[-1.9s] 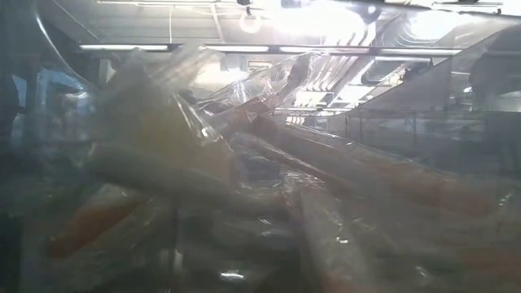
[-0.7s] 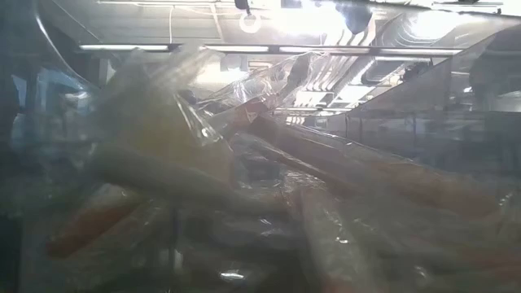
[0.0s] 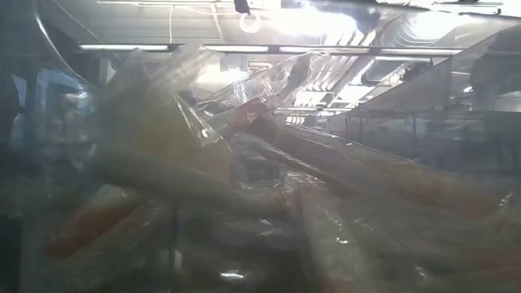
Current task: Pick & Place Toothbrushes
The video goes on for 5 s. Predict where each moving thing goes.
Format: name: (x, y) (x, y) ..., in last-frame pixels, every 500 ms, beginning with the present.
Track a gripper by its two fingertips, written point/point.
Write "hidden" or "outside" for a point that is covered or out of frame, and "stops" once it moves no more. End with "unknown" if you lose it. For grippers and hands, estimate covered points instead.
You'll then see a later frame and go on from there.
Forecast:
yellow toothbrush in clear wrapper: hidden hidden hidden hidden (264, 28) (243, 43) (209, 68) (232, 91) (287, 113) (320, 128) (351, 137)
robot's left gripper: outside outside outside outside outside outside outside (297, 3)/outside (302, 17)/outside (298, 20)/outside (292, 10)/outside
robot's right gripper: outside/(310, 8) outside outside outside outside outside (357, 7)/(357, 12) stops

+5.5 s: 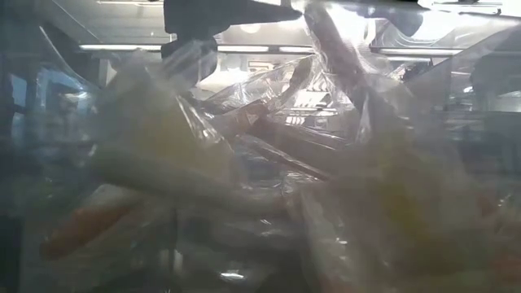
yellow toothbrush in clear wrapper: (383, 146) (384, 175) (386, 184) stops
orange toothbrush in clear wrapper: (155, 186) (158, 113) (160, 91) stops
robot's left gripper: (295, 11)/outside outside outside outside outside (315, 3)/outside outside (273, 4)/outside (266, 18)/(269, 8) stops
robot's right gripper: (358, 10)/(358, 16) (366, 24)/(366, 28) (375, 37)/(375, 41) (389, 53)/(389, 57) (387, 55)/(388, 59) (378, 59)/(380, 61) (369, 124)/(369, 124) (362, 169)/(367, 169) (356, 190)/(369, 189) (358, 200)/(364, 199) (364, 192)/(365, 191)

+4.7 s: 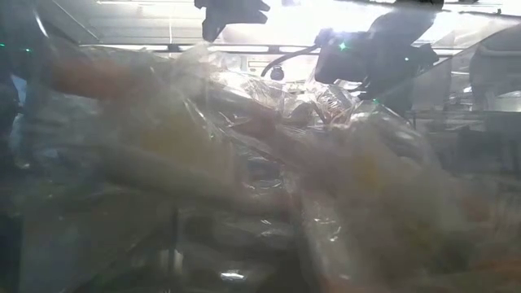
robot's left gripper: (265, 21)/(267, 11) (264, 22)/(267, 12) (265, 21)/(268, 11) (270, 14)/(273, 3) outside outside outside outside outside outside outside
robot's right gripper: (359, 199)/(361, 199) (359, 167)/(359, 168) (335, 66)/(336, 67) outside outside outside outside outside outside outside outside

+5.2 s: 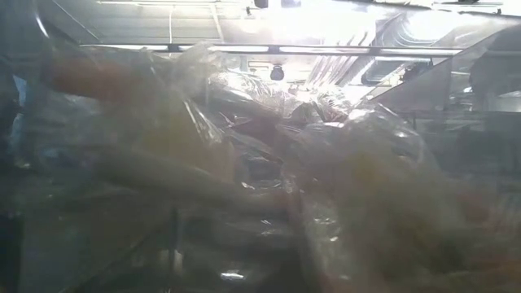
yellow toothbrush in clear wrapper: (386, 184) (386, 184) (386, 184) (386, 184) (386, 184) (386, 184) (381, 184) (375, 185) (381, 188) (386, 193) (388, 194)
orange toothbrush in clear wrapper: hidden hidden hidden hidden hidden hidden (289, 60) (276, 119) (290, 170) (291, 179) (291, 181)
robot's left gripper: outside outside outside outside outside outside (344, 5)/(346, 0) (339, 38)/outside outside (263, 25)/(267, 9) (219, 90)/(224, 81)
robot's right gripper: outside outside outside outside outside outside outside outside stops

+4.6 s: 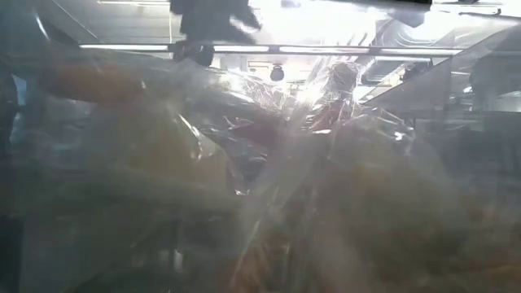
robot's left gripper: (252, 45)/(256, 32) (217, 95)/(222, 87) (204, 104)/(208, 96) (199, 110)/(204, 104) (192, 115)/(197, 109) (192, 116)/(197, 110) (195, 116)/(199, 111) (173, 111)/(176, 106) (171, 101)/(175, 96) (166, 105)/(171, 99) (158, 135)/(166, 129)
robot's right gripper: outside outside/(358, 2) outside/(356, 4) outside/(355, 6) outside/(350, 14) (339, 8)/(346, 27) (336, 15)/(343, 33) (335, 16)/(342, 34) (335, 17)/(342, 35) (335, 17)/(342, 35) (337, 21)/(344, 38)

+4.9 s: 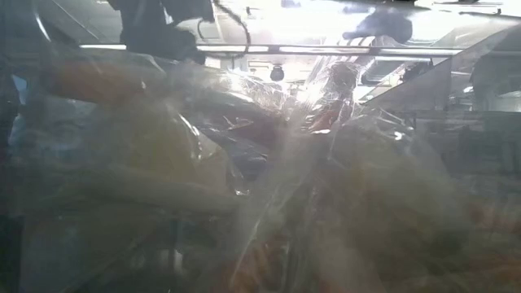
slim toothbrush in clear wrapper: hidden hidden hidden hidden hidden hidden (265, 61) (275, 27) (276, 22) stops
robot's left gripper: (156, 128)/(164, 121) (156, 161)/(165, 156) (152, 178)/(160, 175) (160, 182)/(166, 179) (160, 176)/(161, 176) (199, 128)/(200, 127) (263, 58)/(264, 56) (277, 32)/(278, 31) (288, 14)/(288, 13) stops
robot's right gripper: (337, 20)/(344, 37) (338, 22)/(345, 39) (339, 24)/(346, 41) (339, 25)/(346, 41) (339, 25)/(346, 41) (339, 25)/(346, 41) (336, 20)/(343, 37) (328, 14)/(335, 30) outside/(308, 13) outside/(288, 5) outside

